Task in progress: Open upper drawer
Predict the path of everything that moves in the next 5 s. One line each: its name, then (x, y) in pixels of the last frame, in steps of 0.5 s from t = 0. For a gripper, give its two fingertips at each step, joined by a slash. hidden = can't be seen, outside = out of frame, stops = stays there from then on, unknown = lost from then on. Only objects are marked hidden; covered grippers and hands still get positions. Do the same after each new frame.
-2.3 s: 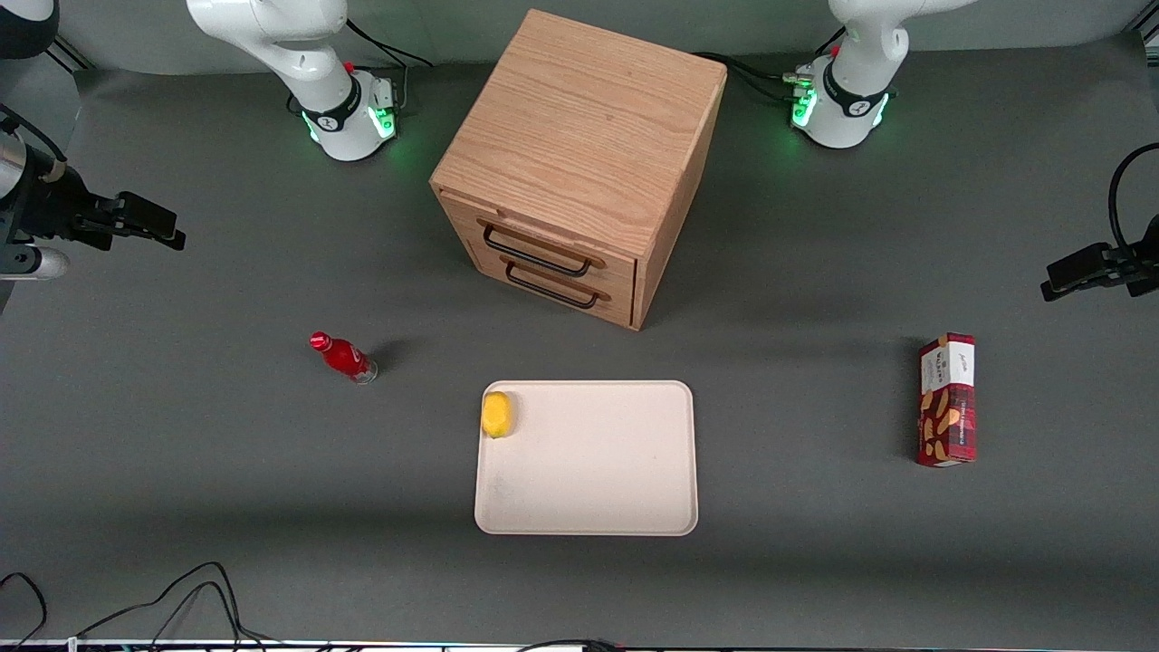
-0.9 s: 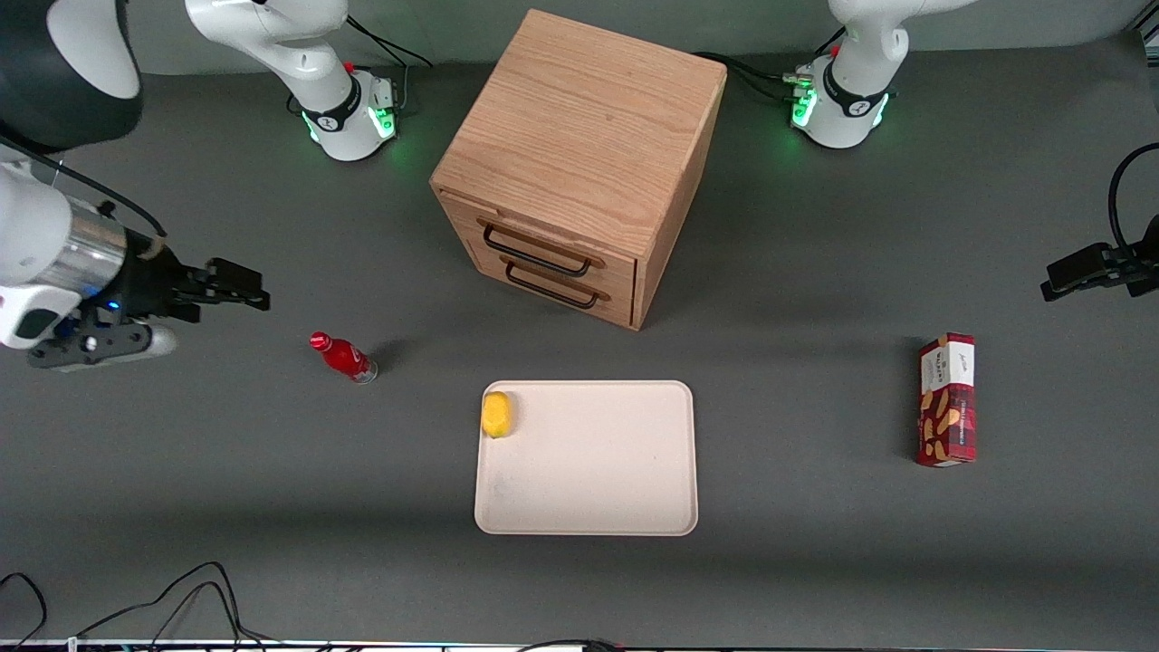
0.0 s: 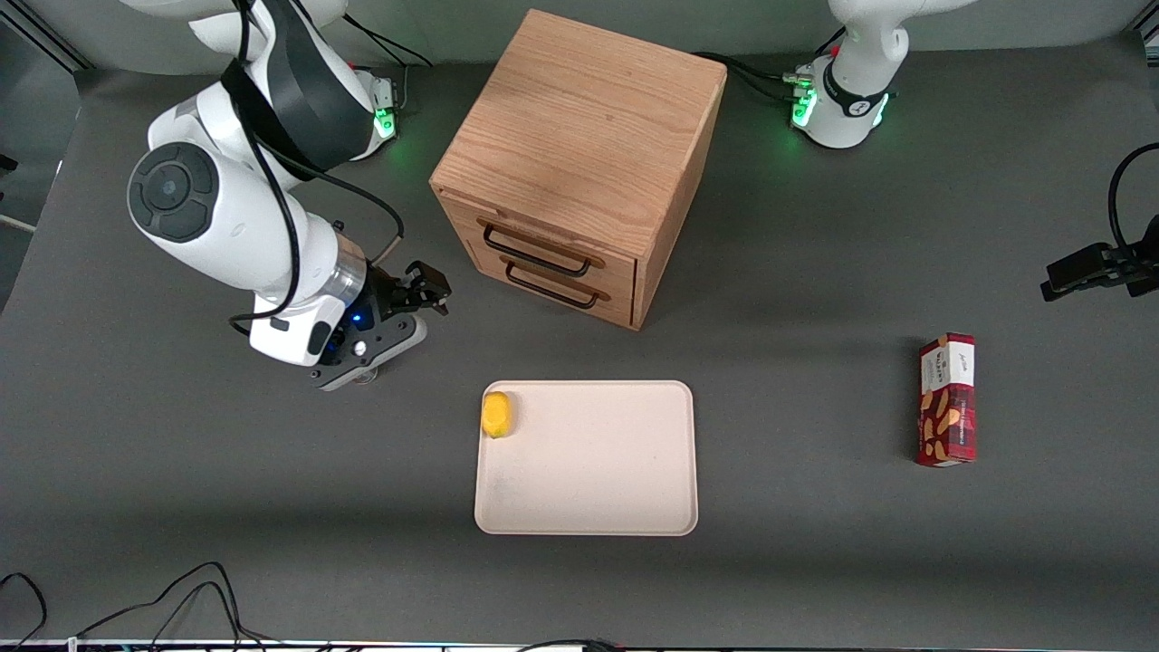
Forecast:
upper wooden drawer with black handle: (563, 176) (563, 176) (563, 176) (563, 176) (563, 176) (563, 176) (563, 176) (562, 179) (559, 186) (554, 196) (547, 213)
gripper: (383, 343)/(442, 311) (412, 332)/(461, 287) (449, 306)/(491, 258) (484, 297)/(521, 249) (497, 290)/(530, 242) (499, 291)/(531, 243) (502, 299)/(534, 252) (504, 303)/(536, 256) (506, 315)/(538, 269) (498, 328)/(530, 283) (495, 346)/(527, 300)

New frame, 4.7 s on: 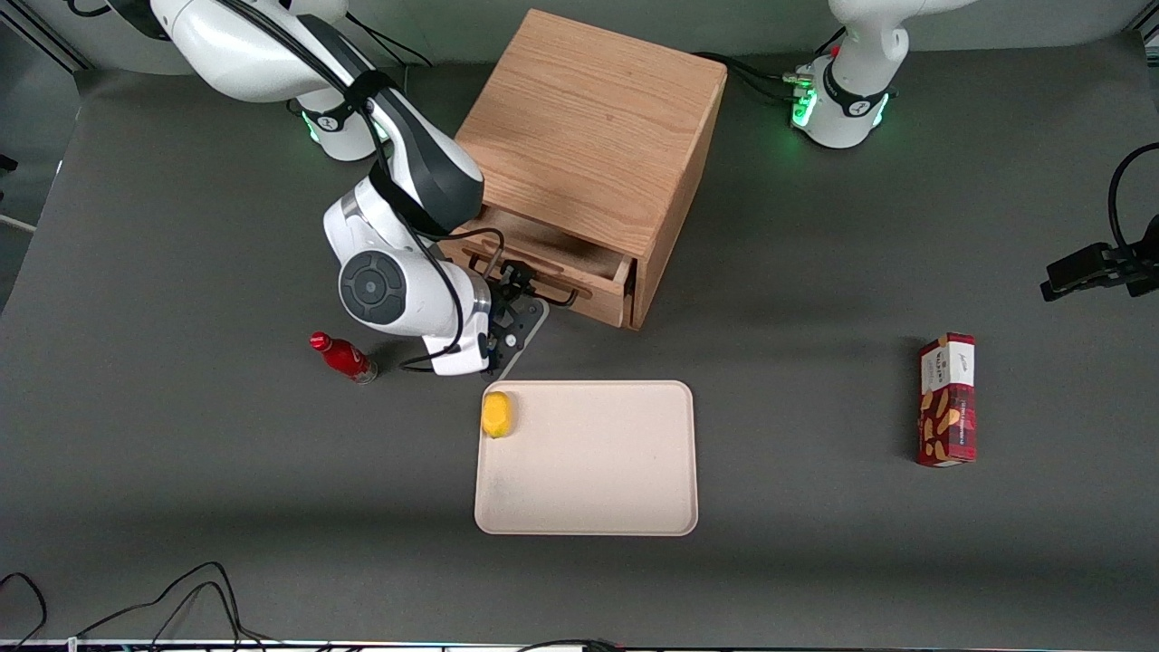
upper wooden drawer with black handle: (552, 201) (544, 220) (536, 238) (529, 252) (523, 266) (518, 278) (516, 281) (515, 284) (511, 293) (507, 303) (504, 309)
gripper: (499, 335)/(530, 289) (489, 354)/(521, 309) (479, 371)/(512, 327) (470, 388)/(503, 344) (457, 398)/(490, 353) (437, 407)/(468, 361) (443, 412)/(475, 365) (445, 418)/(478, 372) (438, 431)/(470, 386) (429, 439)/(463, 395) (421, 445)/(456, 401)

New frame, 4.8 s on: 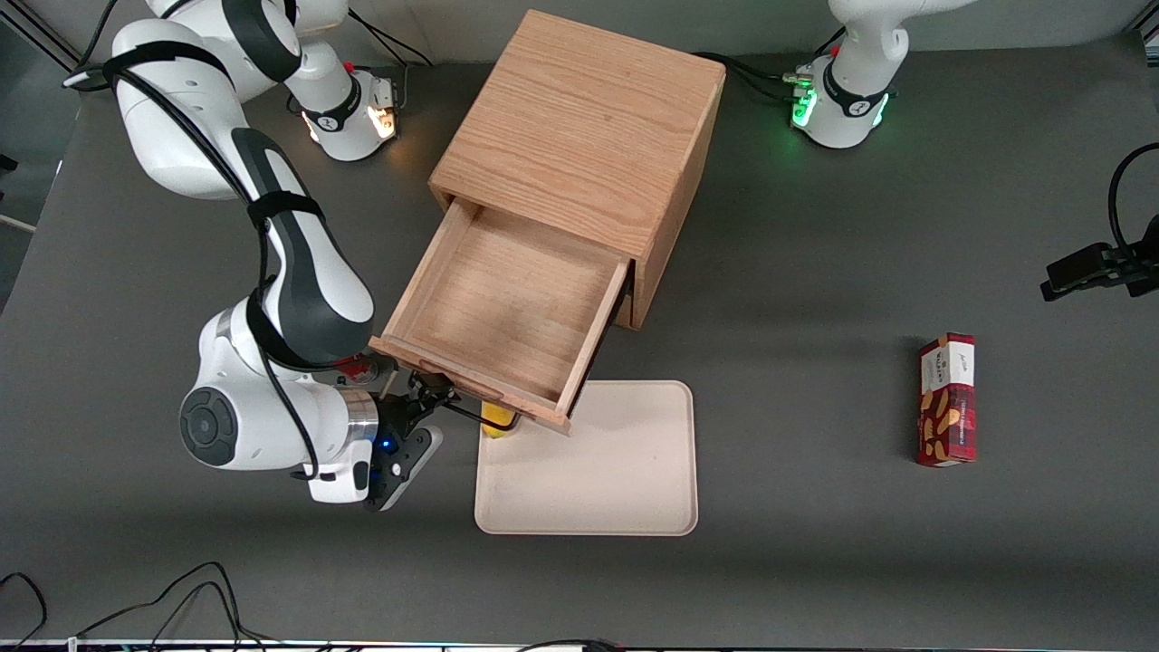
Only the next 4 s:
gripper: (422, 444)/(456, 400) (419, 448)/(454, 403) (418, 453)/(454, 408) (414, 454)/(452, 410) (363, 446)/(405, 397) (282, 381)/(333, 329) (219, 311)/(282, 267) (194, 259)/(260, 243) (122, 250)/(189, 247)

